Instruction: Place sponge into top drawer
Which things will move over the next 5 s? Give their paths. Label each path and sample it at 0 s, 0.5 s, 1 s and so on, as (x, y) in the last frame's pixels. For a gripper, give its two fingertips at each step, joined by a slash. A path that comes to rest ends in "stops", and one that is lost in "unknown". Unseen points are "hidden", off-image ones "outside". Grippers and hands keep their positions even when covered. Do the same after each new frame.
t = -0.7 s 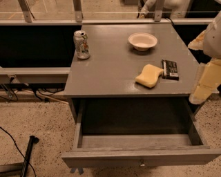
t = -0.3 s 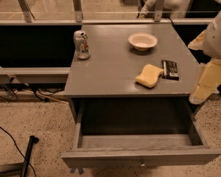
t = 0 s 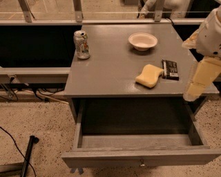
yellow sponge: (149, 76) (149, 76) (149, 76) (149, 76) (149, 76) (149, 76) (149, 76) (147, 76) (149, 71) (154, 72) (162, 99)
robot gripper with yellow fingers: (188, 99)/(183, 45) (175, 89)/(175, 43) (164, 86)/(168, 47) (154, 87)/(163, 52) (149, 88)/(159, 57) (145, 89)/(156, 60) (142, 90)/(153, 64) (143, 86)/(151, 67) (145, 82)/(152, 61) (152, 87)/(156, 59) (162, 116)/(162, 85)

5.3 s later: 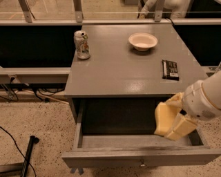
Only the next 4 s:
yellow sponge: (168, 120) (165, 122) (160, 125) (156, 126) (151, 125) (147, 125) (146, 125) (146, 125) (148, 131)
robot gripper with yellow fingers: (169, 137)/(165, 105) (165, 140)/(161, 108) (161, 142)/(155, 111) (155, 142)/(151, 113) (150, 139)/(148, 113) (146, 138)/(146, 113) (144, 138)/(145, 114) (144, 138)/(146, 110) (146, 142)/(148, 103)

